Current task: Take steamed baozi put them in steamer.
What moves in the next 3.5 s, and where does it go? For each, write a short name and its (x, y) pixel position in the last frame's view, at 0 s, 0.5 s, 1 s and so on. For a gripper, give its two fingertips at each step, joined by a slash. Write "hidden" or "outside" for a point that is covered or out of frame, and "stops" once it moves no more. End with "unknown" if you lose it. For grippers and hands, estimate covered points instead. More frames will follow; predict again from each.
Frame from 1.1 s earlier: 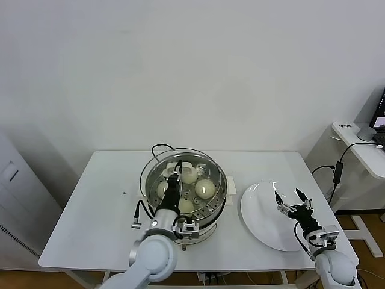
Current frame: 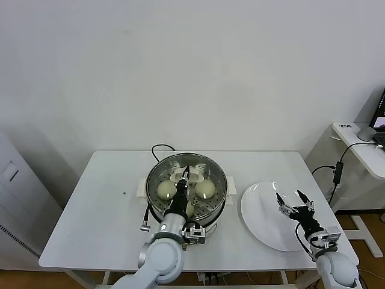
robot's left gripper: (186, 168)/(186, 170) (183, 168)/(183, 172) (180, 164)/(191, 182) (139, 148)/(164, 160) (102, 165)/(125, 169) (93, 182)/(115, 184) (94, 188)/(116, 190) (94, 190)/(116, 191)

